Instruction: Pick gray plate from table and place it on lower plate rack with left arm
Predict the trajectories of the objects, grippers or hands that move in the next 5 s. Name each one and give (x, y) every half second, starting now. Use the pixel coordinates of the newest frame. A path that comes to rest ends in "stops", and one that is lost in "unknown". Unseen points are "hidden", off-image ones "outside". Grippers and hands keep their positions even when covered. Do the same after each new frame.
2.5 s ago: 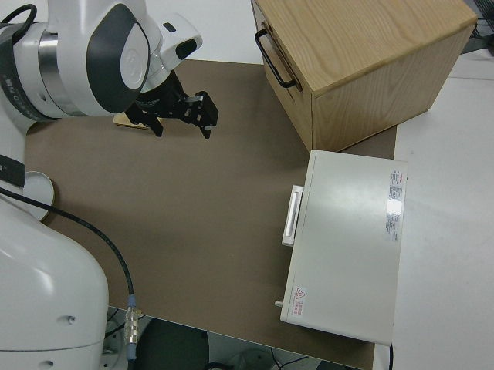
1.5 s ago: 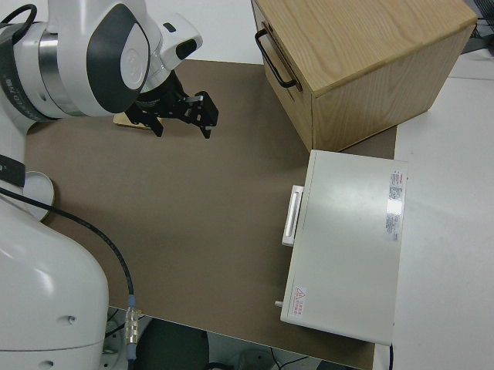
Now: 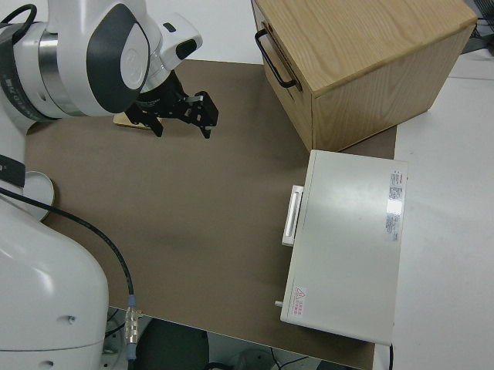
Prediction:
gray plate: (29, 198) (29, 198) (29, 198) (29, 198) (29, 198) (30, 198) (33, 197) (32, 196) (26, 195) (17, 192) (9, 190)

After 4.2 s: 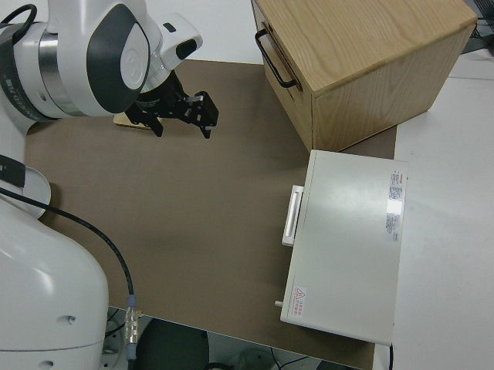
gray plate: (23, 194) (13, 191) hidden hidden hidden hidden hidden hidden hidden hidden hidden

